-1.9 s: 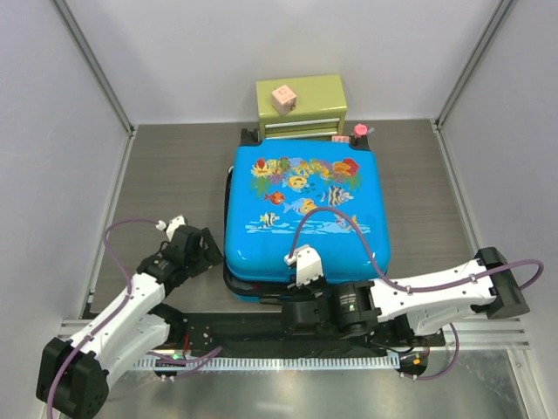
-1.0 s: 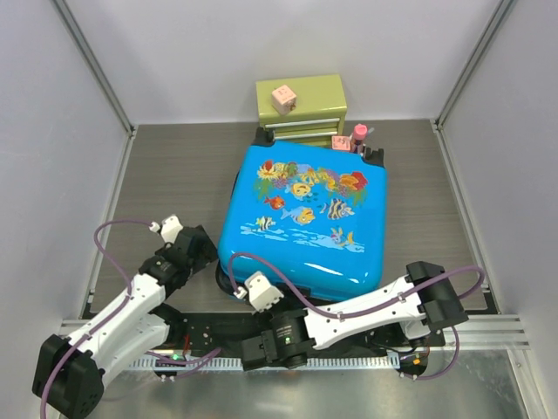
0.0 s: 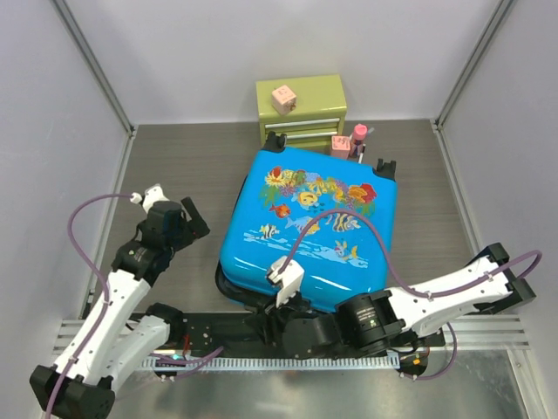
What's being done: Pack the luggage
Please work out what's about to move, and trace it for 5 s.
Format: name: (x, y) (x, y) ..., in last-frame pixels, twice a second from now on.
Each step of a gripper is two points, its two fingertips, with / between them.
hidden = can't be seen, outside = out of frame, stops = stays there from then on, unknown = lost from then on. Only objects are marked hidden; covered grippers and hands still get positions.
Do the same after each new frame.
robot's left gripper: (175, 237)/(204, 222) (189, 229)/(216, 224) (239, 225)/(272, 234) (255, 298)/(286, 317) (252, 304)/(277, 316) (265, 310)/(291, 321) (274, 309)/(294, 315) (281, 310)/(293, 313) (289, 312)/(289, 312) (283, 312)/(283, 312) (269, 308)/(269, 308)
robot's right gripper: (247, 319)/(260, 309) (283, 239)/(302, 235) (345, 192)/(379, 200) (396, 204)/(426, 222) (397, 217)/(426, 236) (395, 209)/(423, 227) (390, 215)/(417, 233) (389, 217)/(417, 234) (389, 219)/(416, 236) (390, 221)/(418, 237) (394, 219)/(420, 233)

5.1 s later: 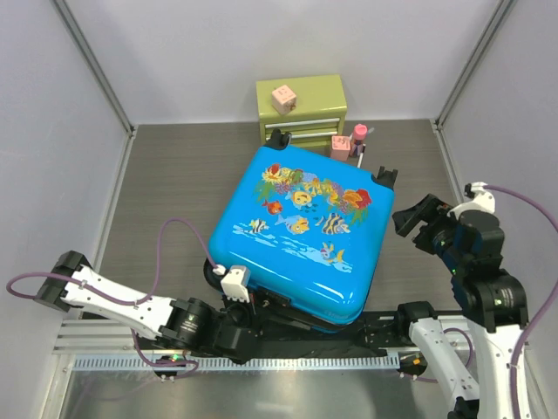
robot's left gripper: (268, 308)/(269, 308) (265, 306)/(266, 306) (266, 307)/(266, 307) (267, 307)/(267, 307) (268, 308)/(268, 308) (268, 308)/(268, 308) (250, 302)/(250, 302) (242, 298)/(242, 298) (222, 293)/(222, 293) (233, 286)/(255, 293) (237, 279)/(257, 288)
robot's right gripper: (395, 214)/(420, 227) (369, 206)/(390, 212) (376, 174)/(405, 190) (376, 165)/(405, 181) (373, 173)/(399, 189) (376, 177)/(391, 185) (381, 182)/(396, 189) (383, 185)/(398, 192) (391, 183)/(407, 190) stops

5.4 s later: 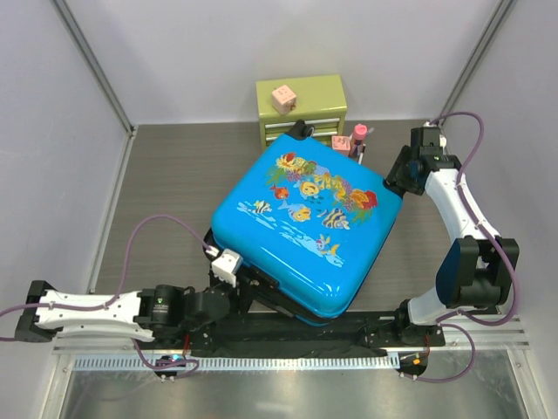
blue fish-print suitcase: (306, 228) (307, 227) (309, 226) (310, 225) (312, 224) (312, 224) (312, 224) (312, 224) (301, 228) (277, 237) (260, 244)
robot's left gripper: (241, 280)/(257, 289) (247, 281)/(260, 288) (257, 285)/(267, 291) (253, 281)/(265, 288) (259, 281)/(259, 282) (251, 276)/(251, 276) (244, 272)/(245, 273) (250, 272)/(265, 279) (226, 263)/(243, 264) (185, 263)/(203, 258) (164, 248)/(186, 242)
robot's right gripper: (393, 182)/(409, 189) (395, 179)/(410, 187) (395, 178)/(410, 185) (395, 178)/(410, 185) (397, 176)/(412, 184) (397, 176)/(412, 184) (397, 176)/(412, 184) (397, 176)/(412, 184) (393, 176)/(408, 184) (364, 188)/(379, 196) (348, 203)/(364, 212)

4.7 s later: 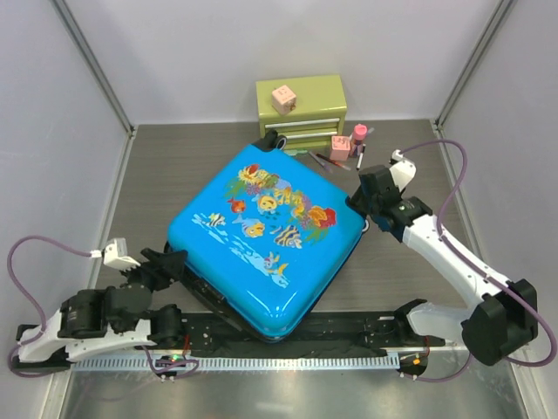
robot's left gripper: (170, 256)/(185, 250) (164, 248)/(186, 242) (171, 246)/(194, 242) (190, 234)/(216, 230) (169, 223)/(199, 207) (150, 256)/(175, 233) (166, 244)/(188, 222) (171, 220)/(193, 198) (171, 194)/(198, 177) (140, 209)/(168, 188) (139, 242)/(162, 221)
robot's right gripper: (357, 196)/(372, 205) (348, 203)/(364, 212) (343, 195)/(373, 200) (329, 190)/(357, 194) (330, 192)/(357, 197) (328, 198)/(353, 202) (329, 202)/(354, 206) (338, 216)/(363, 221) (338, 230)/(366, 234) (360, 211)/(390, 219) (370, 226)/(397, 239)

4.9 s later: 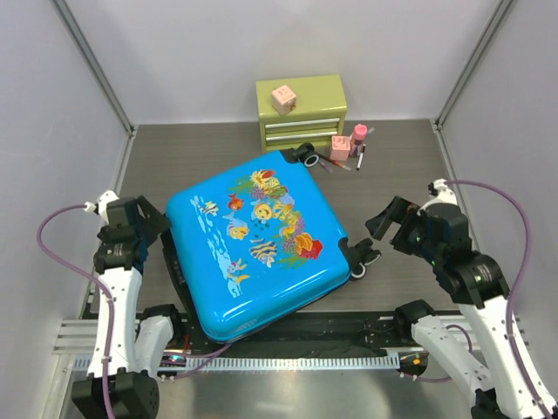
blue fish-print suitcase: (256, 245) (256, 245) (256, 245) (257, 245) (257, 242) (259, 233) (257, 229) stops
robot's left gripper: (137, 243)/(161, 221) (144, 241)/(163, 223) (156, 238)/(166, 229) (163, 234)/(165, 232) (165, 229)/(167, 227) (171, 209)/(173, 207) (167, 201)/(180, 188) (136, 205)/(159, 183) (128, 216)/(151, 193) stops
robot's right gripper: (367, 222)/(395, 234) (366, 244)/(392, 260) (371, 252)/(395, 264) (368, 255)/(393, 264) (359, 248)/(380, 256) (359, 252)/(379, 259) (359, 261)/(383, 266) (352, 265)/(374, 266) (350, 267)/(371, 267) (348, 270)/(368, 270) (340, 277)/(361, 276)

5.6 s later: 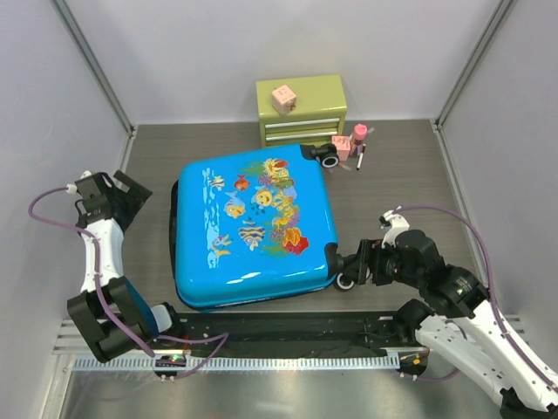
blue fish-print suitcase: (255, 228) (255, 228) (253, 225) (247, 221) (238, 218) (227, 215) (214, 209) (203, 204) (195, 201) stops
robot's left gripper: (132, 217)/(148, 193) (132, 218)/(149, 193) (131, 218)/(148, 193) (130, 219)/(146, 194) (128, 221)/(143, 195) (130, 219)/(144, 193) (120, 213)/(134, 187) (125, 205)/(145, 182) (142, 177)/(171, 165) (213, 185)/(240, 196) (288, 221)/(308, 251)
robot's right gripper: (343, 269)/(364, 267) (345, 271)/(361, 269) (343, 261)/(359, 260) (337, 252)/(354, 250) (325, 239)/(342, 236) (312, 235)/(329, 232) (296, 234)/(313, 229) (292, 228)/(309, 222) (273, 220)/(290, 215) (294, 204)/(323, 201) (331, 221)/(359, 229)

